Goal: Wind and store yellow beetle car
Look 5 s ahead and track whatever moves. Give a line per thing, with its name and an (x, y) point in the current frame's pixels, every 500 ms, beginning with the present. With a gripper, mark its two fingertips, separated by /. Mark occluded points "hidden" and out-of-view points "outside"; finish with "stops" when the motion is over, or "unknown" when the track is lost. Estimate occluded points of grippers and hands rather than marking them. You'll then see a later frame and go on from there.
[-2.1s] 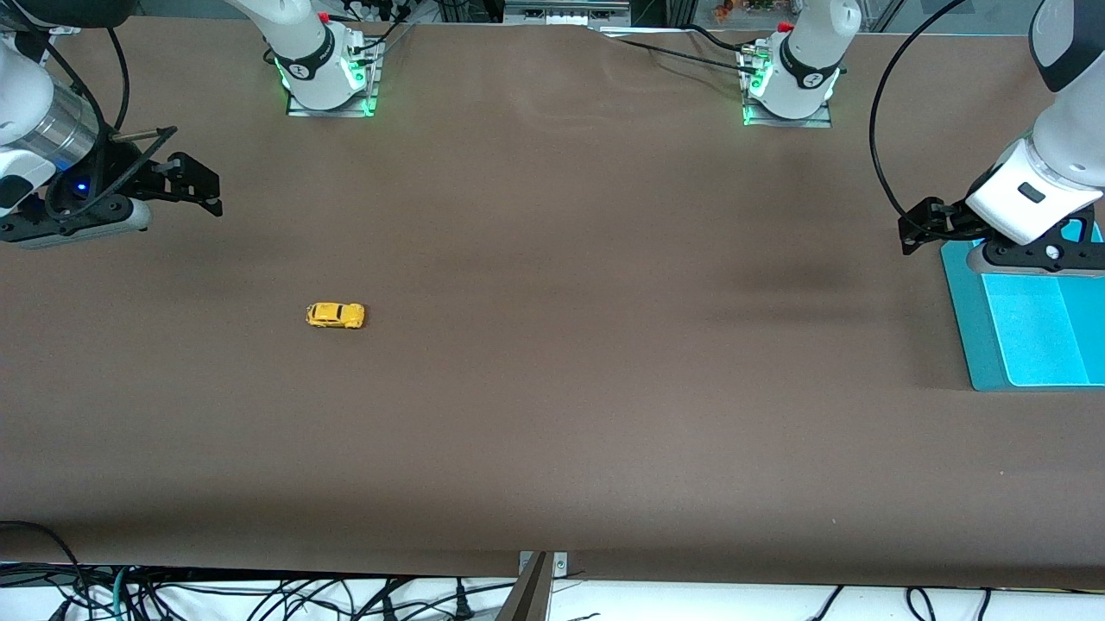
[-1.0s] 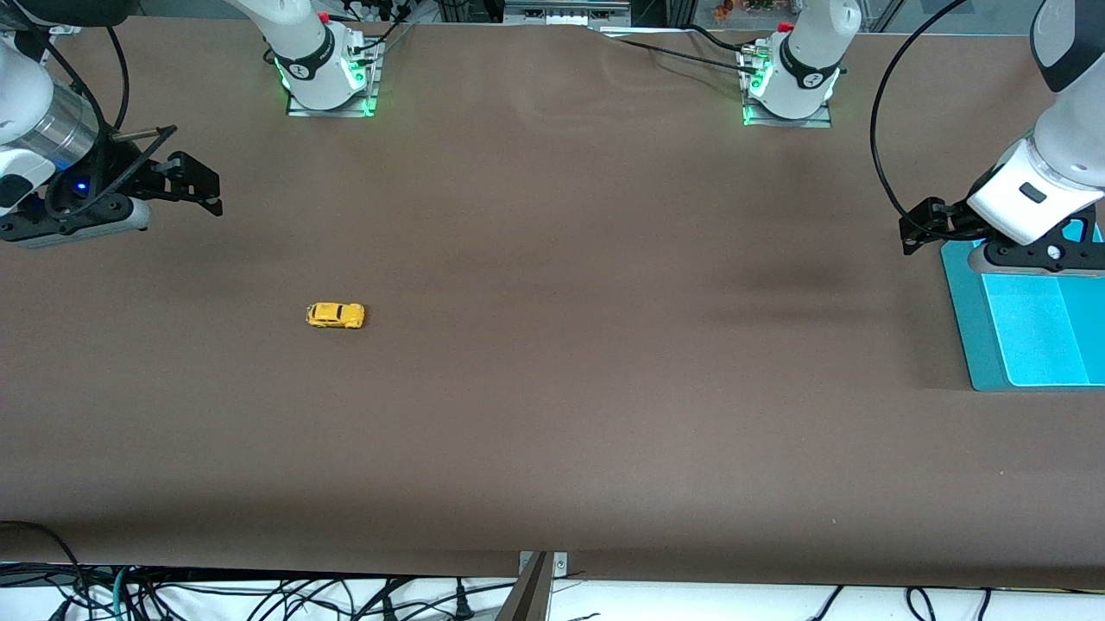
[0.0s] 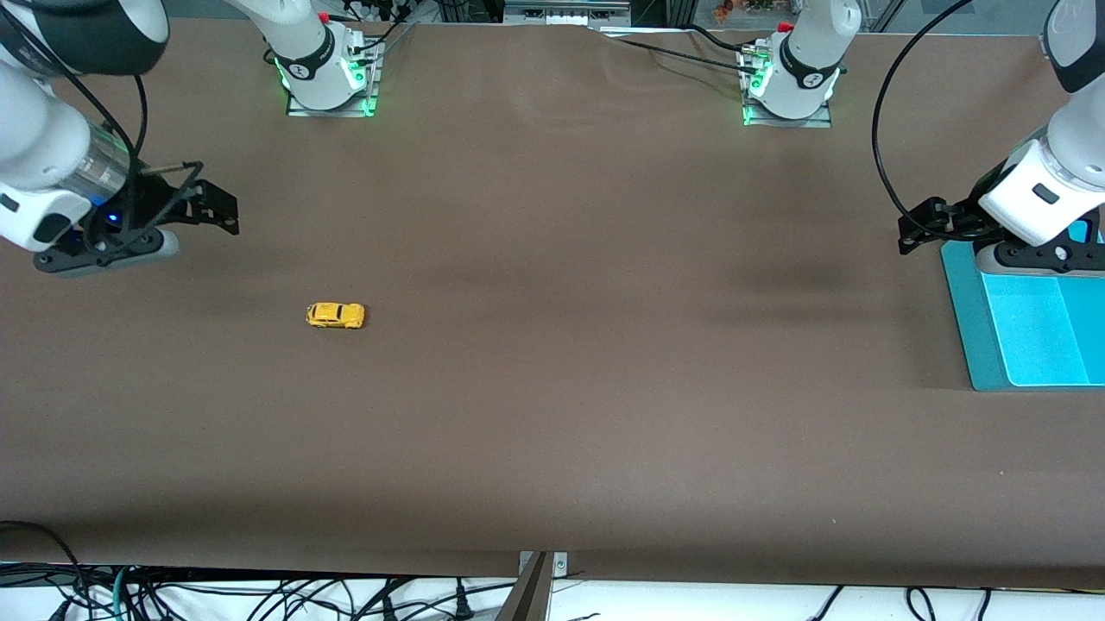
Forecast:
yellow beetle toy car: (337, 316) (337, 316) (337, 316) (337, 316) (337, 316) (337, 316) (337, 316) (337, 316) (340, 315) (332, 314) (312, 314)
robot's right gripper: (167, 242)/(233, 229) (208, 275)/(267, 262) (251, 300)/(300, 274) (275, 315)/(302, 269) (295, 337)/(308, 289) (315, 326)/(326, 283) (318, 328)/(329, 287) (328, 327)/(335, 298) (334, 323)/(339, 304) (331, 323)/(335, 304) (308, 325)/(311, 305)

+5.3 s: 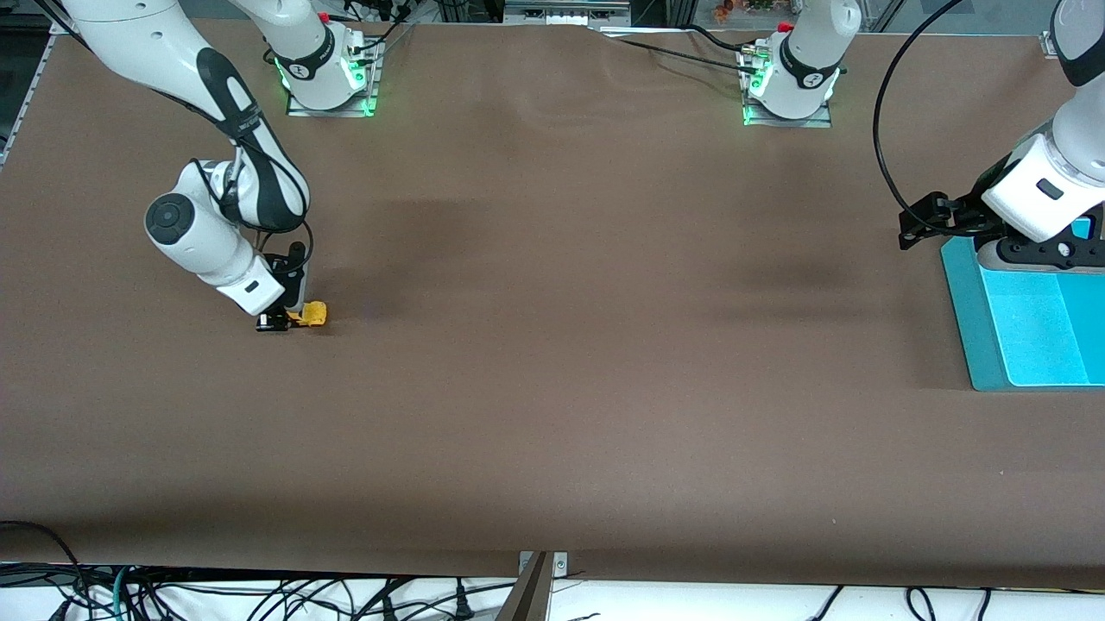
yellow beetle toy car: (299, 314) (293, 313) (277, 312) (250, 307) (244, 304) (321, 302) (495, 306) (694, 309) (836, 309) (882, 309) (910, 309)
robot's left gripper: (905, 241)/(973, 244) (906, 243)/(974, 246) (908, 246)/(975, 248) (908, 240)/(974, 242) (907, 233)/(973, 235) (906, 232)/(972, 234) (906, 228)/(972, 230) (906, 224)/(972, 226) (904, 210)/(970, 213) (927, 196)/(990, 215) (937, 207)/(979, 248)
robot's right gripper: (293, 325)/(296, 305) (288, 324)/(291, 305) (272, 323)/(274, 303) (244, 319)/(247, 300) (238, 315)/(241, 290) (248, 329)/(256, 286) (226, 320)/(251, 273) (197, 275)/(247, 238) (141, 208)/(205, 185) (99, 198)/(166, 181) (105, 193)/(172, 182)

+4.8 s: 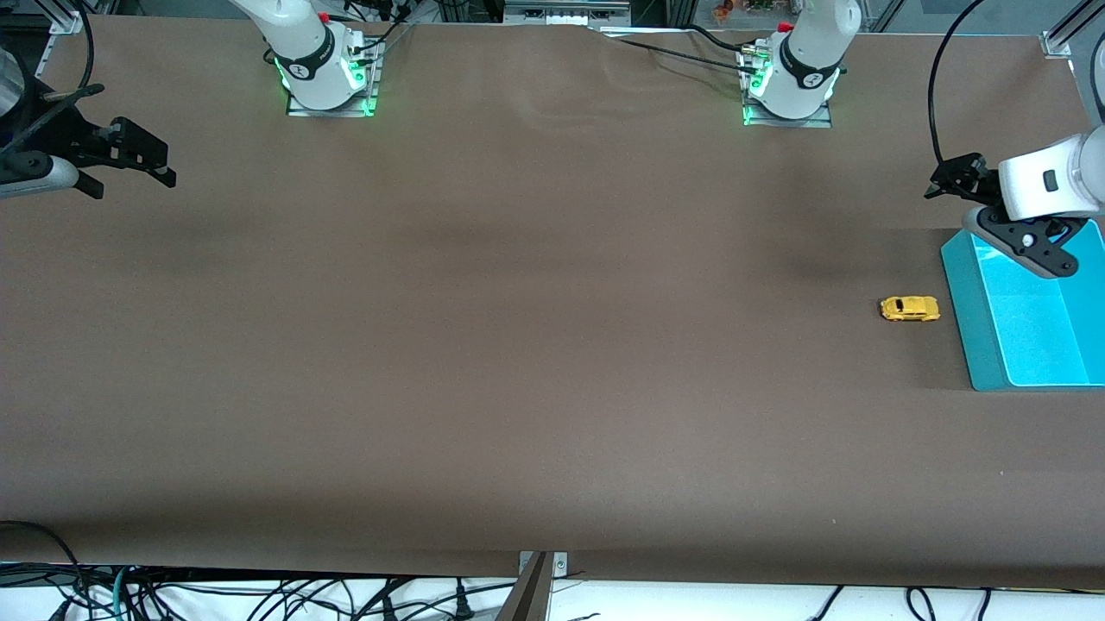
yellow beetle toy car: (910, 309) (910, 309) (910, 309) (910, 309) (910, 309) (910, 309) (910, 309) (910, 315) (931, 315) (960, 309) (1000, 293)
robot's left gripper: (932, 193)/(983, 226) (935, 230)/(968, 275) (929, 254)/(947, 298) (921, 282)/(934, 323) (913, 281)/(925, 322) (908, 289)/(918, 326) (907, 300)/(912, 320) (907, 305)/(912, 325) (933, 305)/(937, 327) (961, 299)/(964, 323) (1007, 278)/(1011, 302)

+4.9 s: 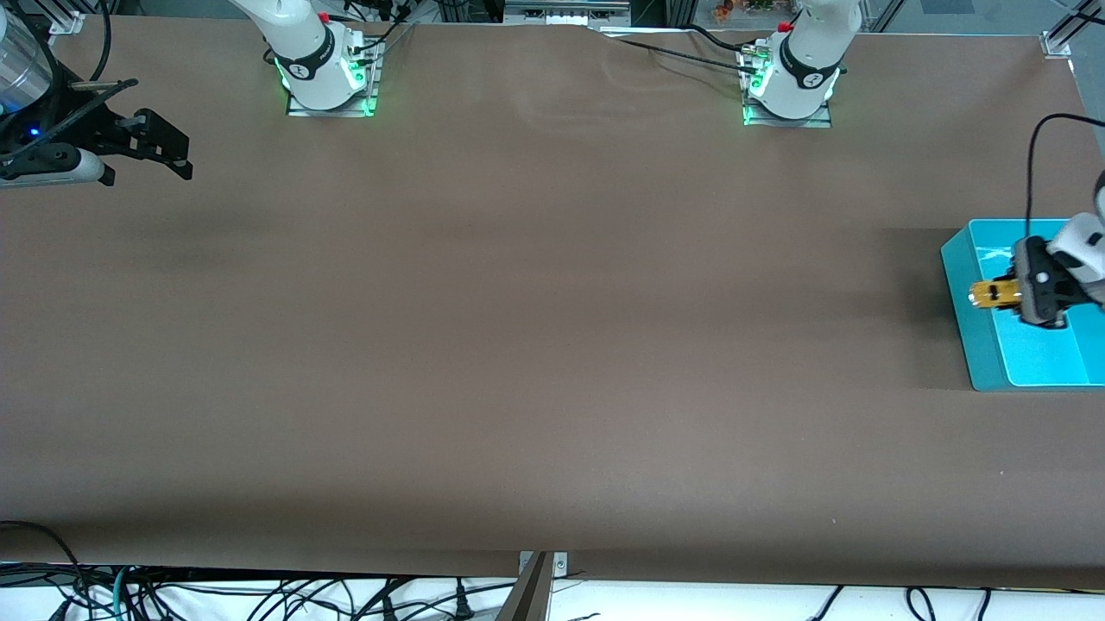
robot's left gripper: (1000, 282)/(1004, 306) (1043, 270)/(1048, 293) (1033, 282)/(1036, 303) (1031, 272)/(1036, 309) (1058, 264)/(1063, 311) (1041, 234)/(1048, 291) (977, 222)/(1005, 276) (901, 214)/(958, 250) (883, 234)/(953, 246) (881, 222)/(949, 224) (883, 223)/(947, 224)

